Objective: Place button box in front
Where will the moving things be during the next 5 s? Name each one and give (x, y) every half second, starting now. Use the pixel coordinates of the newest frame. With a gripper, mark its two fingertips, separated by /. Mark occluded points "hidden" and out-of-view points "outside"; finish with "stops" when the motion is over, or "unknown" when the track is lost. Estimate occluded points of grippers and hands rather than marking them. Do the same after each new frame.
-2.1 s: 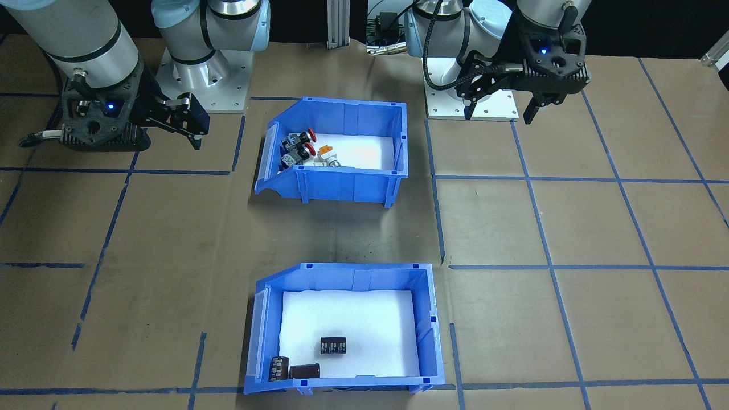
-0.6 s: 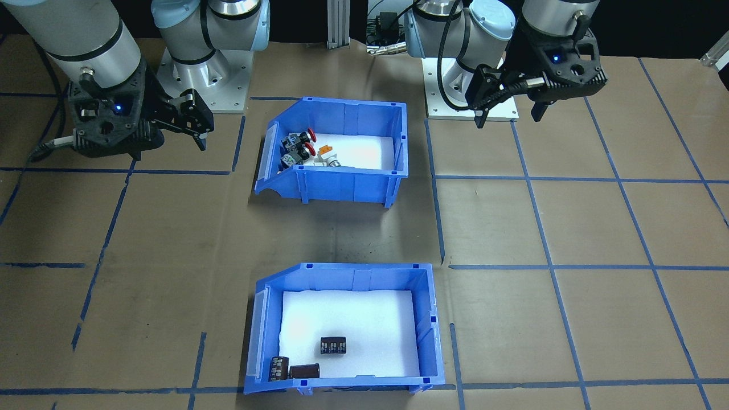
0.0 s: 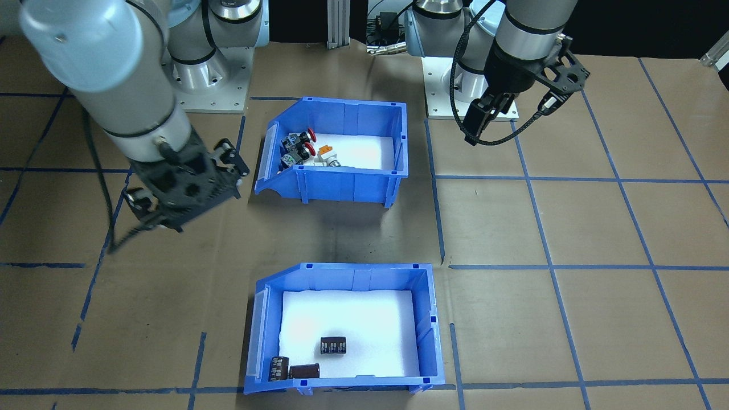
blue bin with push buttons: (334, 151) (334, 151) (334, 151) (334, 151) (334, 151) (335, 151) (339, 151) (343, 151) (351, 160) (373, 203) (366, 256)
blue bin with black capacitors: (345, 328) (345, 328) (345, 328) (345, 328) (345, 328) (331, 329) (279, 333) (228, 337) (175, 332) (120, 294) (94, 263)
left gripper: (237, 196)/(179, 230) (284, 228)/(249, 251) (331, 260)/(319, 271) (358, 278)/(358, 283) (365, 280)/(365, 285) (356, 282)/(355, 288) (302, 285)/(301, 291) (248, 288)/(246, 294) (191, 282)/(188, 288) (122, 244)/(119, 249) (89, 215)/(86, 220)
right gripper: (470, 145)/(506, 117) (437, 134)/(459, 112) (404, 124)/(412, 107) (382, 117)/(383, 106) (370, 115)/(371, 107) (362, 113)/(362, 109) (360, 116)/(361, 111) (359, 118)/(360, 113) (362, 127)/(363, 123) (381, 163)/(382, 159) (378, 214)/(379, 209)

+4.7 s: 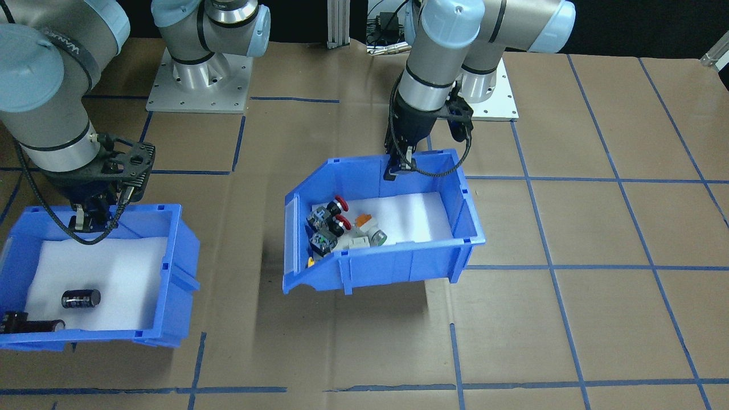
blue bin with push buttons: (383, 223) (352, 285) (330, 326) (326, 325) stops
blue bin with black capacitors: (95, 276) (93, 253) (96, 232) (107, 214) (118, 197) (141, 186) (167, 176) (195, 168) (230, 164) (264, 160) (281, 161)
left gripper: (90, 227)/(88, 231) (87, 206)/(85, 210) (90, 185)/(88, 190) (105, 167)/(103, 171) (119, 149)/(117, 152) (147, 139)/(146, 143) (178, 131)/(177, 135) (210, 124)/(209, 129) (244, 122)/(244, 126) (278, 119)/(278, 124) (294, 120)/(294, 125)
right gripper: (390, 180)/(391, 175) (368, 243)/(369, 237) (353, 286)/(354, 280) (352, 291)/(354, 284) (351, 295)/(353, 289) (365, 256)/(381, 243) (382, 207)/(415, 188) (398, 170)/(445, 150) (415, 158)/(466, 151) (431, 146)/(487, 151) (447, 142)/(506, 149)

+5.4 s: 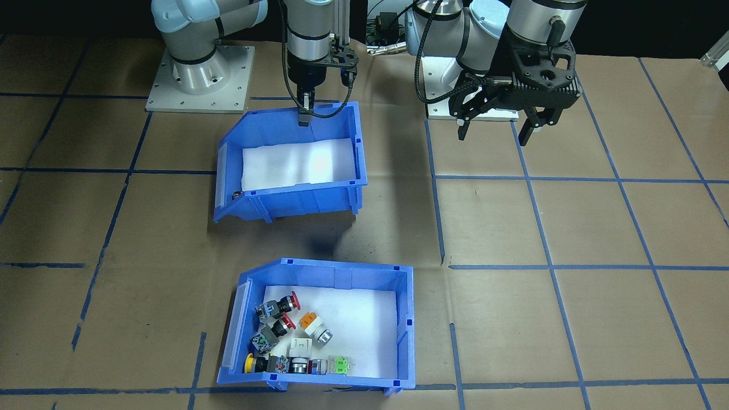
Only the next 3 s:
left gripper: (304, 122)/(304, 126) (301, 120)/(300, 126) (297, 117)/(295, 126) (278, 116)/(264, 132) (245, 116)/(207, 143) (222, 125)/(172, 141) (198, 133)/(137, 139)

